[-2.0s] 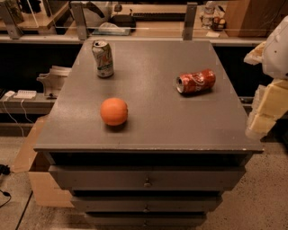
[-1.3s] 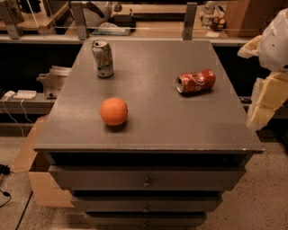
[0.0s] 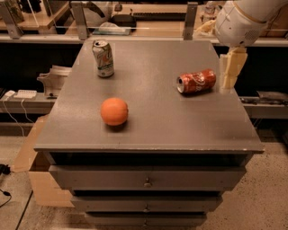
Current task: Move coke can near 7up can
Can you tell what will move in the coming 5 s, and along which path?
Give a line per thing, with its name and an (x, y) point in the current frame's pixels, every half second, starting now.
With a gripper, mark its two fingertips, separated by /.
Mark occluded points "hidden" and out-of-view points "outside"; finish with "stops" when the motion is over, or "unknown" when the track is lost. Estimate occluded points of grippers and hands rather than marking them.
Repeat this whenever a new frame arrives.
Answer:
red coke can: (196, 82) (196, 82) (196, 82) (196, 82) (196, 82) (196, 82) (196, 82) (196, 82) (195, 82) (193, 74) (190, 67)
robot gripper: (225, 91)/(194, 35) (215, 92)/(191, 39) (208, 94)/(189, 44) (205, 98)/(191, 50) (203, 100)/(192, 55) (199, 99)/(190, 61) (193, 93)/(188, 72) (191, 93)/(187, 73) (190, 93)/(186, 74) (188, 86)/(184, 66) (186, 79)/(181, 58)

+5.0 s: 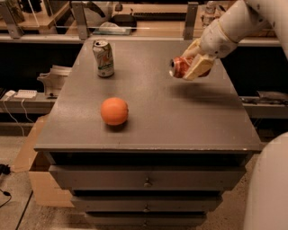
red coke can: (190, 67) (172, 59) (151, 60) (134, 62) (122, 62) (119, 67) (121, 71) (122, 72) (123, 71) stops
robot gripper: (186, 79)/(181, 58) (167, 71)/(162, 50) (148, 72)/(143, 50) (131, 73)/(127, 52) (120, 74)/(116, 53) (118, 78)/(114, 58) (119, 82)/(116, 62) (119, 82)/(116, 62) (120, 83)/(118, 61) (123, 85)/(120, 57) (126, 88)/(122, 50)

